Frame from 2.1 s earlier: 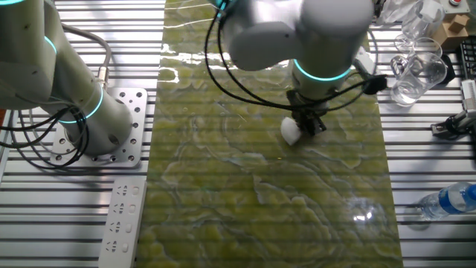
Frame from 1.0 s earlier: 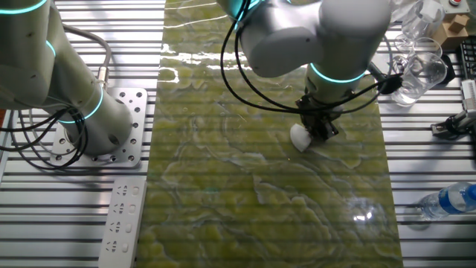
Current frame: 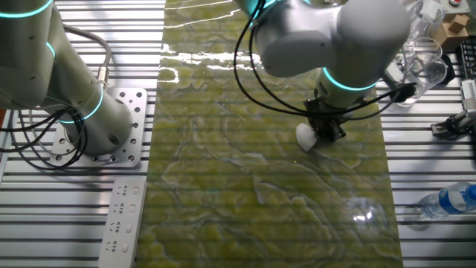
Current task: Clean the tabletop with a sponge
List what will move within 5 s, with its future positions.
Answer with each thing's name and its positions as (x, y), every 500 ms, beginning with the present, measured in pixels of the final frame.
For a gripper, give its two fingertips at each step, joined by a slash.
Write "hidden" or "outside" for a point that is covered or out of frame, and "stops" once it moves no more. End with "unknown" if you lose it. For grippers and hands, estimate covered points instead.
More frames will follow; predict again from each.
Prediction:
white sponge: (314, 134) (316, 127) (318, 119) (317, 111) (312, 98) (307, 89) (297, 88) (287, 91) (276, 93) (271, 95) (271, 96)
gripper: (315, 135)/(316, 137) (319, 129)/(321, 131) (319, 121)/(321, 123) (319, 113)/(320, 115) (315, 100)/(316, 102) (308, 91)/(309, 93) (300, 90)/(301, 92) (287, 94)/(287, 96) (281, 95)/(281, 97) (273, 96)/(274, 98) (273, 97)/(273, 99)

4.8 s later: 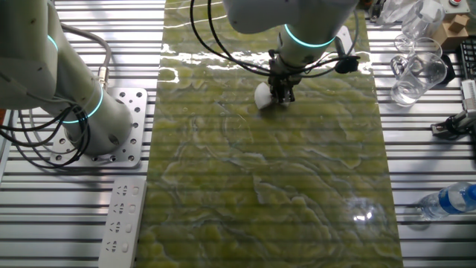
white sponge: (271, 95) (271, 97) (271, 98) (271, 99) (270, 100) (268, 102) (265, 104) (261, 106) (255, 107) (250, 108) (246, 110)
gripper: (273, 96)/(274, 98) (273, 98)/(273, 101) (273, 100)/(274, 102) (273, 100)/(274, 102) (273, 100)/(274, 102) (273, 100)/(274, 102) (269, 104)/(270, 106) (265, 106)/(265, 108) (259, 107)/(260, 109) (251, 109)/(252, 111) (247, 109)/(248, 111)

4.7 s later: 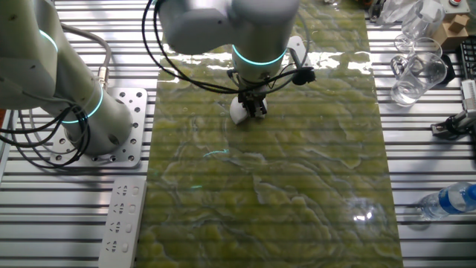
white sponge: (248, 109) (245, 111) (242, 114) (241, 118) (240, 121) (240, 127) (240, 131) (240, 132) (241, 130) (241, 128) (240, 124)
gripper: (250, 109)/(250, 111) (245, 111)/(245, 113) (243, 114)/(243, 116) (243, 117)/(244, 119) (241, 120)/(242, 122) (241, 125)/(242, 126) (242, 131)/(243, 133) (242, 132)/(243, 134) (243, 131)/(244, 133) (242, 127)/(243, 129) (243, 126)/(244, 128)

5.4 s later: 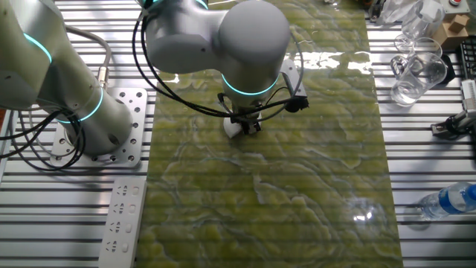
white sponge: (241, 122) (244, 118) (248, 112) (249, 105) (249, 104) (246, 113) (241, 123) (239, 128) (241, 129) (244, 125) (248, 119)
gripper: (243, 122)/(243, 124) (245, 119)/(245, 121) (248, 112)/(249, 114) (251, 102)/(251, 104) (252, 99)/(252, 101) (248, 109)/(249, 111) (243, 121)/(244, 123) (240, 128)/(241, 131) (240, 131)/(241, 133) (245, 124)/(246, 126) (249, 122)/(250, 124)

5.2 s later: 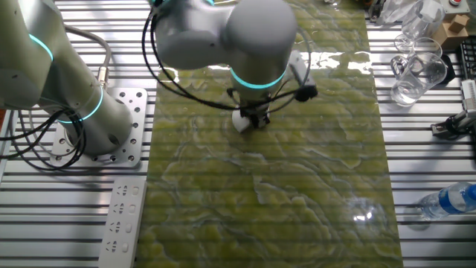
white sponge: (249, 117) (253, 104) (255, 94) (257, 84) (256, 76) (255, 72) (256, 75) (263, 86) (270, 96) (279, 101) (284, 105)
gripper: (251, 115)/(252, 117) (255, 103)/(255, 105) (256, 92)/(257, 94) (258, 85)/(258, 87) (257, 75)/(257, 77) (256, 71)/(256, 73) (258, 76)/(258, 77) (264, 82)/(265, 84) (271, 96)/(272, 97) (281, 102)/(283, 104) (285, 106)/(286, 107)

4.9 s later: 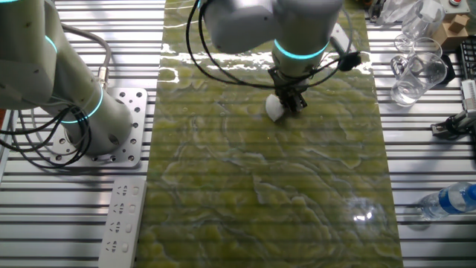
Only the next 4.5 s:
white sponge: (283, 104) (285, 107) (286, 109) (288, 109) (286, 106) (290, 107) (293, 107) (297, 108) (305, 109) (313, 111)
gripper: (284, 104)/(285, 106) (285, 108)/(286, 110) (288, 110)/(289, 111) (289, 108)/(290, 110) (288, 107)/(289, 109) (288, 107)/(289, 109) (288, 108)/(289, 110) (297, 109)/(298, 111) (306, 112)/(307, 114) (314, 112)/(315, 114)

